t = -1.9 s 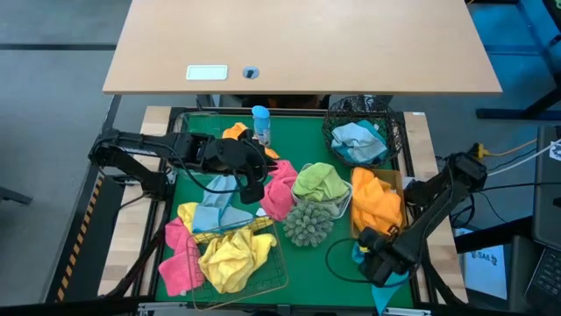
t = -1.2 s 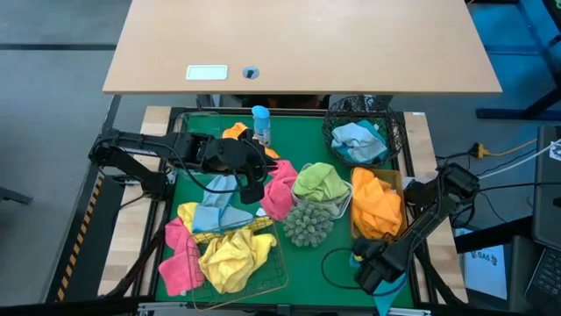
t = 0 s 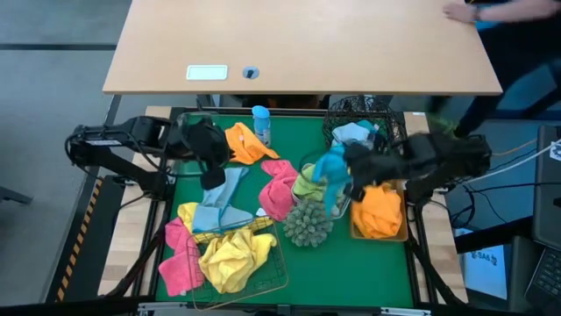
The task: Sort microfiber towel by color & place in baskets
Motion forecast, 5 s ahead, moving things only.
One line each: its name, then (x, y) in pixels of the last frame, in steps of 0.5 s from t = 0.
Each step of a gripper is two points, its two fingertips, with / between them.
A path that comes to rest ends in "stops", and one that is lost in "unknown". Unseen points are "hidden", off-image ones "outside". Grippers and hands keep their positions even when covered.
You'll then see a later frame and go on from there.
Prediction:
teal towel: (333, 174) (353, 122) (359, 129) (364, 135) (366, 136) (366, 136) (366, 136) (367, 135) stops
light blue towel: (221, 205) (221, 205) (221, 205) (221, 205) (221, 205) (221, 205) (221, 205) (222, 205) (226, 202) (239, 191) (257, 173)
robot's left gripper: (235, 154)/(235, 157) (232, 174)/(233, 176) (234, 176)/(235, 179) (228, 182)/(230, 187) (214, 186)/(217, 194) (210, 202)/(212, 210) (212, 208)/(213, 216) (213, 214)/(213, 215) (227, 210)/(227, 210) (253, 173)/(253, 173) (271, 142)/(271, 142)
robot's right gripper: (345, 167)/(345, 167) (366, 115)/(366, 115) (374, 113)/(374, 112) (377, 136)/(378, 135) (374, 139)/(381, 132) (374, 139)/(382, 132) (374, 139)/(382, 132) (374, 139)/(382, 132) (364, 123)/(372, 115) (328, 118)/(332, 111) (303, 140)/(303, 130)

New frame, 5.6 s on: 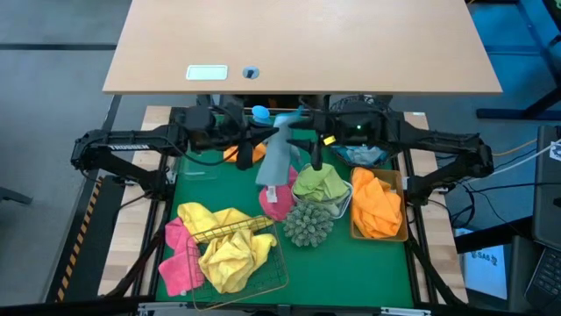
light blue towel: (279, 153) (280, 162) (278, 169) (279, 161) (287, 153) (312, 135) (359, 101) (359, 118) (354, 133) stops
robot's left gripper: (277, 129)/(277, 129) (284, 130)/(284, 130) (285, 132)/(285, 132) (285, 132)/(285, 132) (285, 130)/(285, 133) (281, 137)/(283, 143) (281, 138)/(282, 144) (280, 139)/(282, 144) (275, 146)/(277, 152) (275, 158)/(277, 163) (278, 173)/(280, 178)
robot's right gripper: (288, 139)/(290, 126) (280, 141)/(281, 127) (283, 158)/(281, 144) (282, 150)/(282, 137) (283, 144)/(283, 142) (323, 101)/(323, 100) (375, 65)/(375, 65) (369, 97)/(369, 97) (363, 129)/(364, 128) (362, 133)/(367, 129) (366, 135)/(374, 127)

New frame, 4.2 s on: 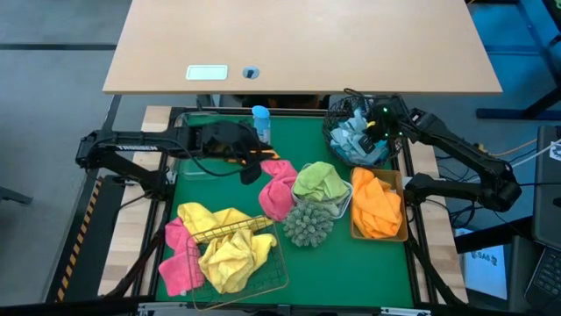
pink towel: (278, 190) (278, 190) (278, 190) (278, 190) (277, 191) (277, 191) (266, 171) (256, 150) (237, 140) (214, 138) (196, 140)
robot's left gripper: (272, 150)/(274, 155) (278, 166)/(280, 171) (278, 175)/(279, 180) (276, 177)/(278, 186) (276, 184)/(279, 193) (277, 187)/(277, 188) (278, 175)/(278, 175) (260, 144)/(260, 144) (216, 117)/(216, 117) (189, 126)/(189, 126) (186, 121)/(188, 122)
robot's right gripper: (363, 131)/(364, 130) (362, 136)/(369, 129) (366, 132)/(374, 123) (365, 131)/(374, 122) (365, 131)/(374, 122) (365, 131)/(374, 122) (362, 133)/(371, 125) stops

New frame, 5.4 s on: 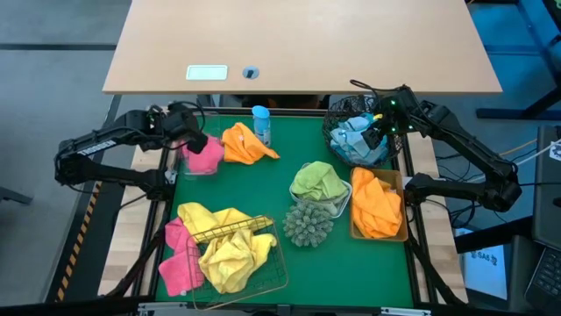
yellow towel: (219, 223) (219, 223) (219, 223) (219, 223) (219, 223) (220, 224) (220, 222) (229, 219) (238, 215) (251, 210) (244, 250)
robot's left gripper: (186, 122)/(192, 126) (198, 170)/(202, 174) (186, 194)/(189, 199) (199, 205)/(202, 211) (205, 212)/(208, 218) (209, 216)/(213, 221) (208, 214)/(212, 219) (212, 217)/(212, 218) (228, 206)/(228, 206) (238, 204)/(238, 204) (222, 240)/(222, 240)

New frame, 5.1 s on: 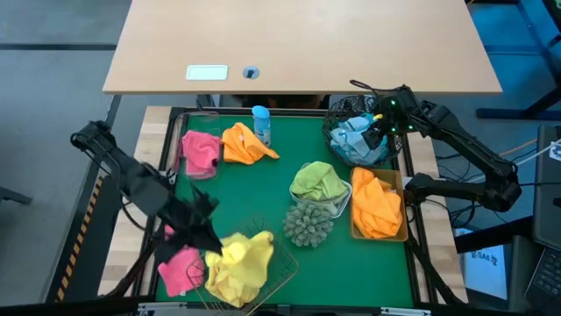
yellow towel: (242, 260) (248, 278) (249, 275) (249, 272) (249, 272) (249, 272) (249, 270) stops
robot's left gripper: (222, 251)/(222, 251) (238, 264)/(238, 264) (247, 258)/(247, 261) (252, 254)/(253, 262) (255, 261)/(255, 269) (263, 266)/(261, 275) (259, 222)/(257, 231) (251, 168)/(252, 176) (248, 157)/(249, 164) (247, 152)/(248, 159) (241, 152)/(243, 160)
robot's right gripper: (362, 133)/(370, 126) (362, 133)/(370, 126) (359, 137)/(366, 129) (346, 132)/(350, 125) (320, 139)/(323, 127) (287, 156)/(291, 144) (275, 156)/(280, 145) (270, 158)/(276, 147) (272, 157)/(278, 147) (270, 156)/(273, 150) (270, 157)/(270, 157)

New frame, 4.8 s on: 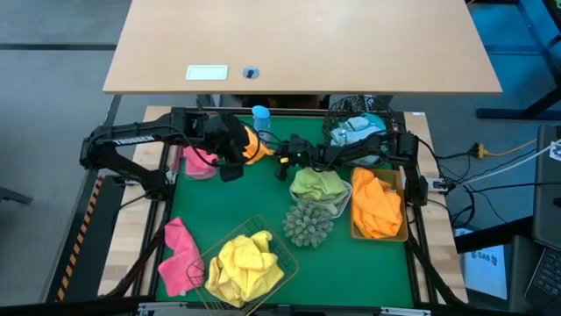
orange towel: (245, 145) (247, 146) (268, 158) (308, 161) (372, 164) (405, 197) (387, 194) (378, 197) (376, 200) stops
robot's left gripper: (246, 153)/(248, 160) (233, 158)/(234, 165) (218, 174)/(220, 181) (224, 184)/(225, 191) (225, 185)/(226, 191) (225, 185)/(226, 191) (225, 185)/(227, 191) stops
robot's right gripper: (271, 154)/(271, 154) (268, 159)/(268, 159) (280, 153)/(280, 153) (328, 130)/(328, 130) (396, 137)/(396, 137) (440, 167)/(440, 167) (395, 161)/(395, 161) (383, 178)/(383, 178) (381, 199)/(381, 199) stops

